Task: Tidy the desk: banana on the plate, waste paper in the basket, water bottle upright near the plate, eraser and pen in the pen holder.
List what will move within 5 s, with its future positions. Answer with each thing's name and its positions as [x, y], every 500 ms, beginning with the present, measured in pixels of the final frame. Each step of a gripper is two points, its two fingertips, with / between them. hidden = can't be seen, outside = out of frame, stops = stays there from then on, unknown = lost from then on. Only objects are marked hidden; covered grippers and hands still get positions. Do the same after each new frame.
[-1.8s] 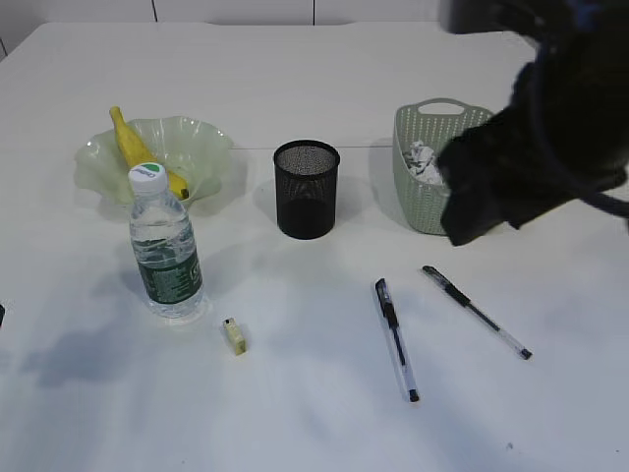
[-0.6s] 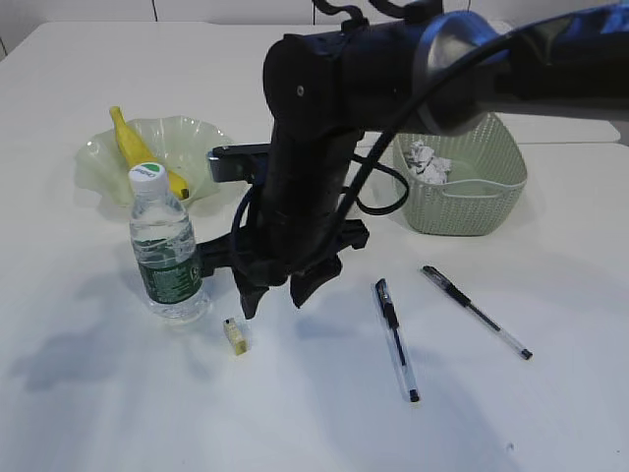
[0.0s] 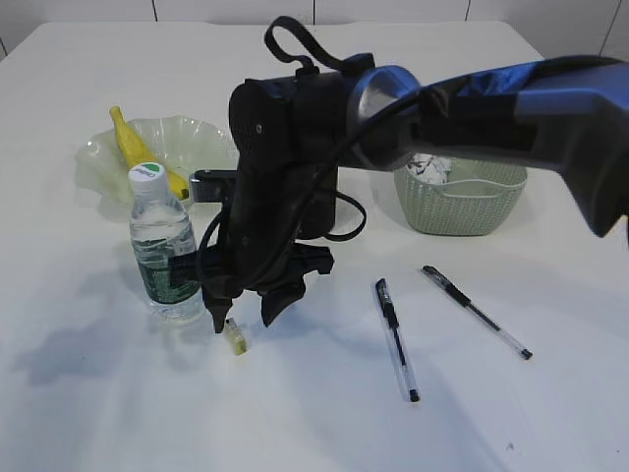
small yellow eraser: [235, 336] [235, 336] [235, 336] [238, 336] [241, 336] [255, 313] [284, 263] [312, 212] [323, 163] [306, 117] [301, 142]
robot's right gripper: [220, 325]/[261, 319] [216, 329]/[256, 325] [219, 325]/[259, 320] [218, 324]/[258, 320] [223, 337]/[261, 333] [237, 335]/[247, 334] [240, 335]/[247, 334] [272, 249]/[279, 249] [324, 142]/[330, 143] [304, 108]/[310, 109] [298, 134]/[303, 135]

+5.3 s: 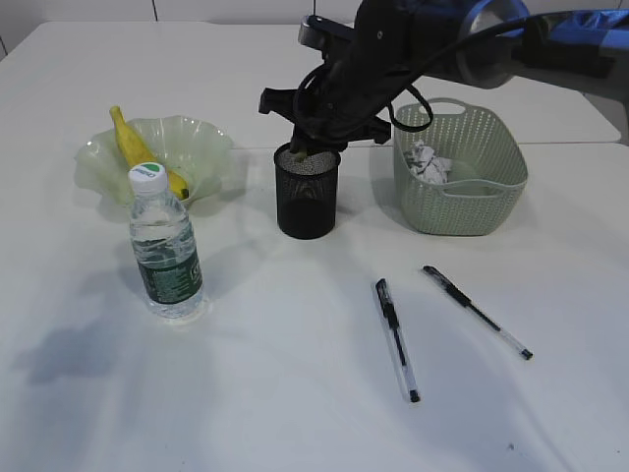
small yellow eraser: [301, 151] [311, 208] stops
robot's right gripper: [298, 146]/[307, 148] [293, 147]/[317, 152] [340, 109]/[367, 109] [364, 138]/[390, 133] [454, 272]/[477, 258] [450, 281]/[471, 266] [460, 286]/[481, 274] [453, 303]/[473, 291] [447, 299]/[467, 287] [446, 308]/[466, 296] [451, 310]/[461, 304]

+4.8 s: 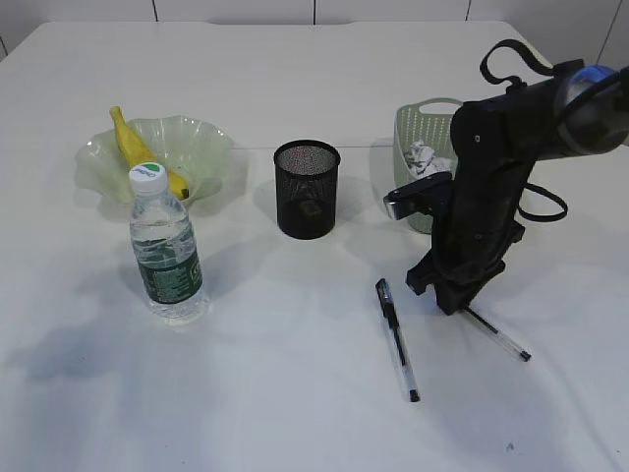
black gel pen: [475, 315] [463, 294] [452, 274] [441, 226] [427, 160] [410, 149] [370, 141] [330, 106] [313, 100] [306, 116] [305, 137]
robot's right gripper: [449, 308]/[463, 300] [455, 309]/[459, 307] [434, 281]/[438, 279] [437, 221]/[441, 220] [416, 131]/[421, 130] [406, 131]/[411, 130] [357, 135]/[360, 134] [323, 88]/[327, 87] [304, 76]/[308, 75] [302, 105]/[305, 104] [300, 124]/[303, 123]

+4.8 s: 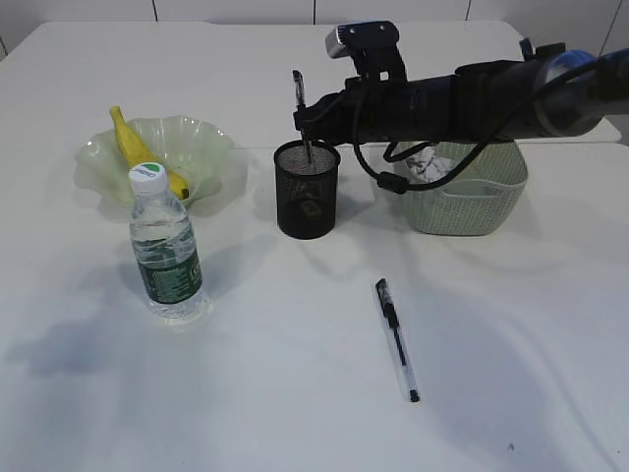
black gel pen: [306, 137] [305, 139] [303, 150] [301, 160] [299, 171] stops
robot's right gripper: [301, 122]/[304, 121] [299, 123]/[304, 122] [297, 124]/[306, 121] [292, 116]/[302, 115] [309, 120]/[321, 119] [374, 196]/[388, 190] [365, 263]/[386, 252] [369, 315]/[395, 303] [386, 316]/[413, 309] [367, 312]/[395, 309] [368, 313]/[397, 311]

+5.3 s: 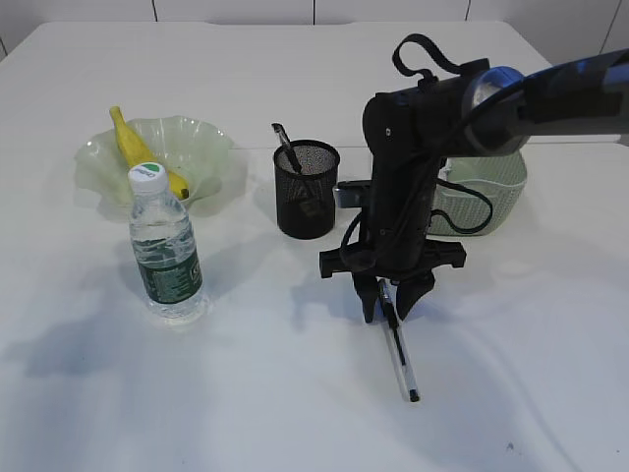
black gel pen: [397, 339] [395, 339] [394, 342] [393, 286] [397, 272] [367, 178] [339, 111] [320, 90] [310, 93] [310, 122] [311, 153]
robot's right gripper: [371, 316]/[399, 313] [376, 319]/[396, 317] [384, 319]/[389, 318] [378, 256]/[383, 255] [394, 253]/[399, 252] [359, 158]/[364, 157] [339, 77]/[343, 76] [326, 80]/[330, 80] [308, 77]/[312, 77] [309, 114]/[313, 114] [310, 133]/[316, 133]

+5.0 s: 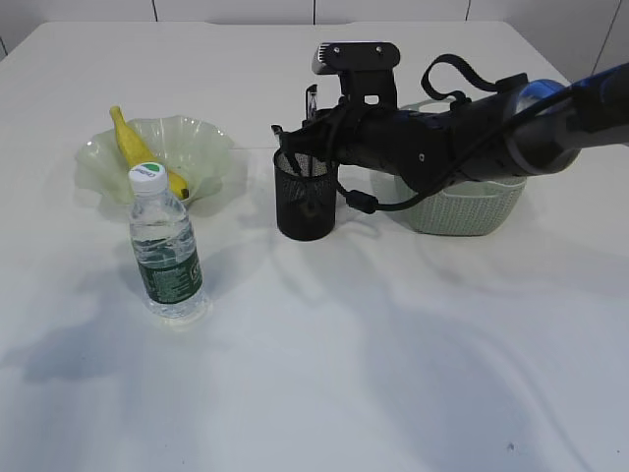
black gel pen: [311, 149] [311, 171] stops
robot's right gripper: [310, 132]/[316, 132] [305, 136]/[322, 134] [312, 139]/[334, 136] [340, 148]/[364, 145] [394, 142]/[420, 137] [459, 160]/[486, 155] [507, 210]/[535, 203] [593, 154]/[626, 144] outside outside outside

